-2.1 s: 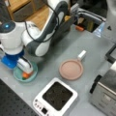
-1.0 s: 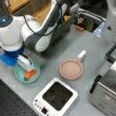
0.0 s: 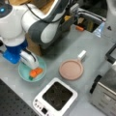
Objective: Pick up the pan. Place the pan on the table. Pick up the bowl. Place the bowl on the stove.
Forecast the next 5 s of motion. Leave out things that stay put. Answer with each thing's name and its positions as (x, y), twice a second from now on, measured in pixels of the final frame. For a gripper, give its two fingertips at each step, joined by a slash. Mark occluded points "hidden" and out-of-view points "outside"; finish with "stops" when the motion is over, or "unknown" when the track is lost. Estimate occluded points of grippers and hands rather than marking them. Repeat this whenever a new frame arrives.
teal bowl: (32, 69) (39, 75) (45, 81) (49, 86) (53, 91) (55, 93) (56, 93) stops
orange toy carrot: (36, 73) (42, 79) (48, 86) (52, 91) (56, 95) (58, 98) (58, 97) (59, 97) (59, 96) (58, 94) (60, 95)
gripper: (25, 62)/(25, 63) (31, 66)/(31, 66) (36, 71)/(36, 71) (44, 78)/(44, 78) (47, 81)/(48, 82) (48, 83)/(48, 83) (50, 83)/(50, 84) (50, 83)/(50, 83) (48, 82)/(50, 83) (44, 80)/(52, 90) (43, 79)/(53, 91)

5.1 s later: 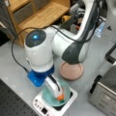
gripper: (43, 79)/(53, 91) (43, 77)/(52, 89) (43, 73)/(53, 85) (42, 66)/(53, 79) (42, 59)/(54, 71) (45, 48)/(59, 59) (48, 41)/(64, 51) (54, 36)/(70, 45) (64, 30)/(80, 38) (68, 30)/(83, 38) (70, 32)/(85, 40)

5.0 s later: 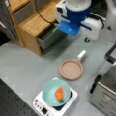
gripper: (70, 32)/(85, 40) (73, 32)/(88, 39) (75, 32)/(89, 39) (75, 36)/(89, 43) (76, 38)/(89, 45) (76, 40)/(90, 46) (76, 41)/(90, 48) (75, 44)/(88, 51) (73, 48)/(86, 55) (73, 48)/(86, 55) (75, 49)/(88, 55)

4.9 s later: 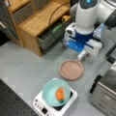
gripper: (75, 49)/(87, 55) (76, 51)/(89, 57) (76, 52)/(88, 58) (75, 53)/(87, 60) (75, 54)/(87, 60) (75, 54)/(87, 61) (75, 54)/(87, 61) (75, 54)/(87, 61) (75, 54)/(87, 61) (75, 55)/(86, 60) (78, 56)/(83, 59)

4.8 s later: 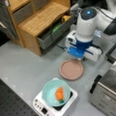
pink pan with white handle: (72, 68) (73, 68) (73, 68) (74, 65) (74, 63) (74, 58) (74, 53) (71, 48) (68, 43) (63, 40) (55, 41)
gripper: (77, 56)/(84, 59) (79, 57)/(82, 58) (80, 56)/(83, 57) (81, 54)/(84, 55) (81, 51)/(84, 52) (81, 46)/(84, 47) (81, 40)/(84, 42) (78, 35)/(82, 37) (77, 29)/(81, 30) (74, 26)/(77, 27) (65, 27)/(69, 28)

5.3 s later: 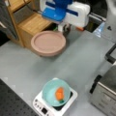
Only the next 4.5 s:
pink pan with white handle: (50, 42) (41, 43) (32, 45) (25, 48) (18, 51) (15, 57) (14, 63) (14, 67) (15, 71) (15, 72)
gripper: (60, 28)/(64, 29) (53, 29)/(56, 31) (44, 30)/(48, 32) (38, 33)/(42, 34) (32, 36)/(35, 37) (29, 41)/(32, 43) (26, 47)/(29, 49) (25, 50)/(28, 52) (27, 56)/(29, 58) (27, 57)/(30, 59)

